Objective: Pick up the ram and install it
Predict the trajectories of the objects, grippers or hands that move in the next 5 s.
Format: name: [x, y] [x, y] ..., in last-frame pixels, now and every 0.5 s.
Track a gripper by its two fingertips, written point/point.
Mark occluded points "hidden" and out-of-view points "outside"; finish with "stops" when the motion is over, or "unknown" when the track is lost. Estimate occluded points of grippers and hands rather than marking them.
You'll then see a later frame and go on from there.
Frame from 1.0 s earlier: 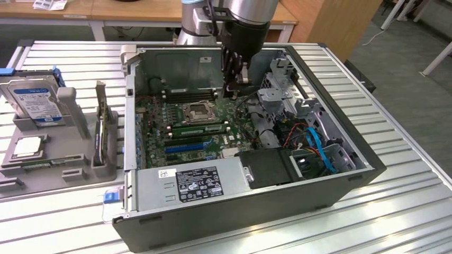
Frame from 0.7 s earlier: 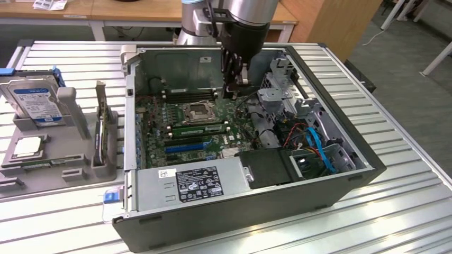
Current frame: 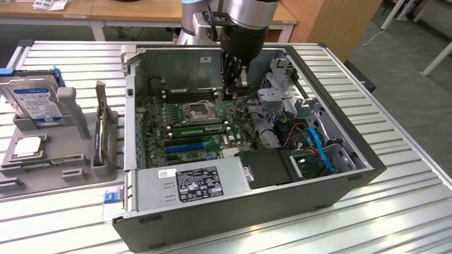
robot gripper: [228, 100]/[226, 89] [227, 102]/[226, 90] [227, 103]/[225, 91] [226, 104]/[225, 92] [225, 105]/[224, 93] [225, 106]/[224, 94] [225, 107]/[224, 95] stops

